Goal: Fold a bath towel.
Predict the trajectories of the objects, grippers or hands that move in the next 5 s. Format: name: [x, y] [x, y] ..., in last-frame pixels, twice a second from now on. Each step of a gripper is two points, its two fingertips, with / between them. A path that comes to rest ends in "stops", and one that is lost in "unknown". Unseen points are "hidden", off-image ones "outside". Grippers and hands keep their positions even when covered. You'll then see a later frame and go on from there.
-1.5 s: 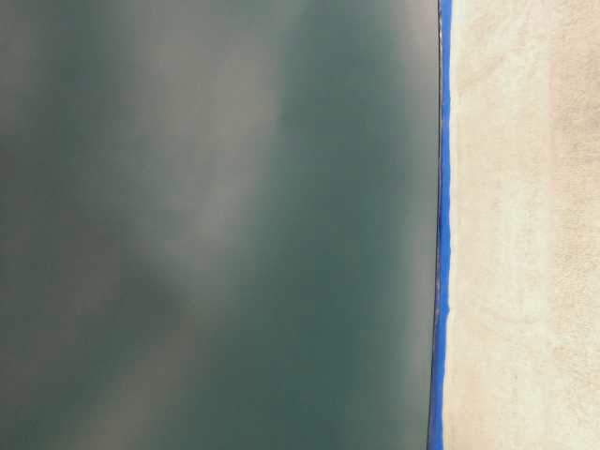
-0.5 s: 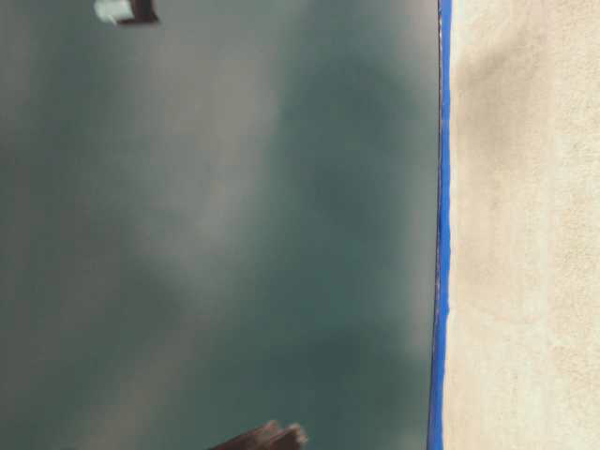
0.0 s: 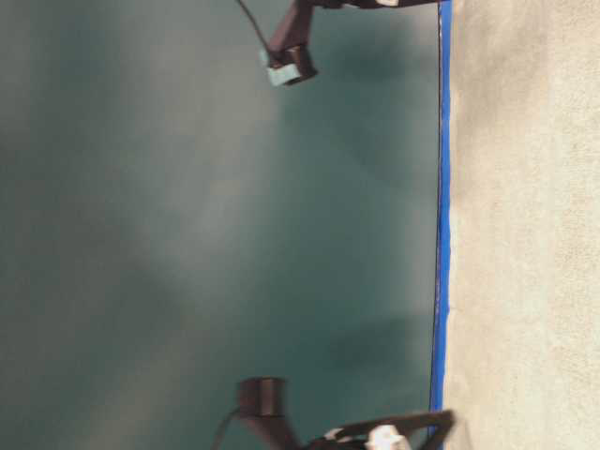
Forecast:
cream bath towel: [525, 227] [524, 227] [523, 227] [482, 223] [528, 219] [568, 222] [597, 217] [598, 225] stops
right gripper: [452, 0]/[452, 0] [457, 0]/[456, 0] [461, 0]/[459, 0] [366, 0]/[366, 0] outside outside outside outside outside outside outside
left gripper: [454, 416]/[457, 442] [452, 424]/[454, 440] [450, 432]/[450, 438] [372, 436]/[372, 442] outside outside outside outside outside outside outside

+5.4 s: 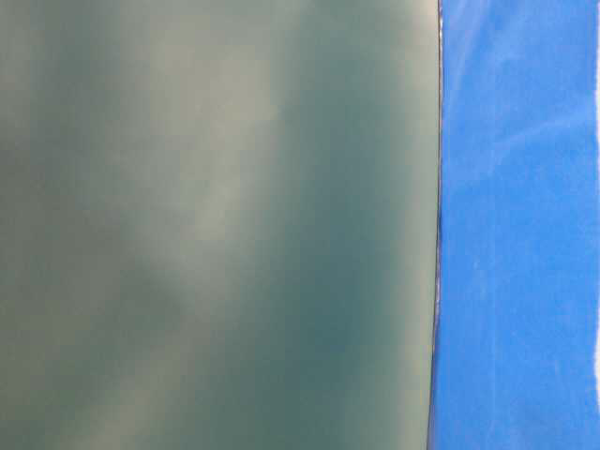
cream bath towel: [598, 225] [598, 225] [465, 225] [379, 232] [327, 243] [302, 235] [392, 221] [497, 209] [529, 192] [534, 188] [534, 188]
right gripper: outside outside outside outside [156, 17]/[154, 9] outside [296, 0]/[294, 0] [364, 56]/[362, 51] [402, 78]/[384, 52] outside outside

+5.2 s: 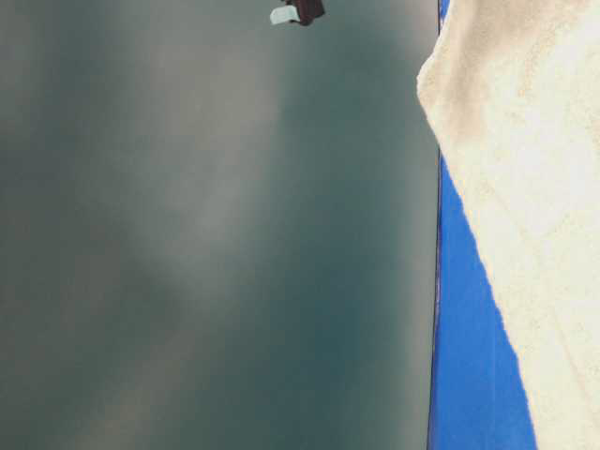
cream bath towel: [534, 188] [534, 188] [530, 185] [530, 212] [538, 255] stops
right gripper: outside outside outside [507, 124]/[503, 118] [592, 243]/[589, 235] [576, 221]/[576, 213] [516, 170]/[518, 161] [491, 134]/[493, 125] [488, 108]/[490, 99] [489, 86]/[492, 77] [476, 17]/[479, 8]

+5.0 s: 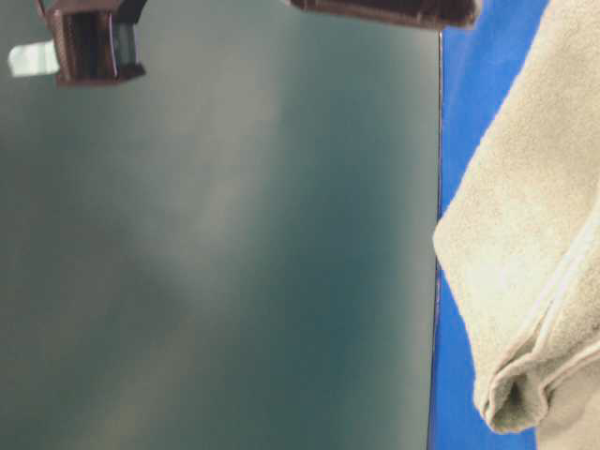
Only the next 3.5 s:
cream bath towel: [536, 251] [526, 261] [520, 253] [522, 251] stops
left gripper: outside [460, 305]/[469, 321] [487, 111]/[492, 125] [387, 150]/[398, 164] [286, 190]/[303, 204] outside outside outside

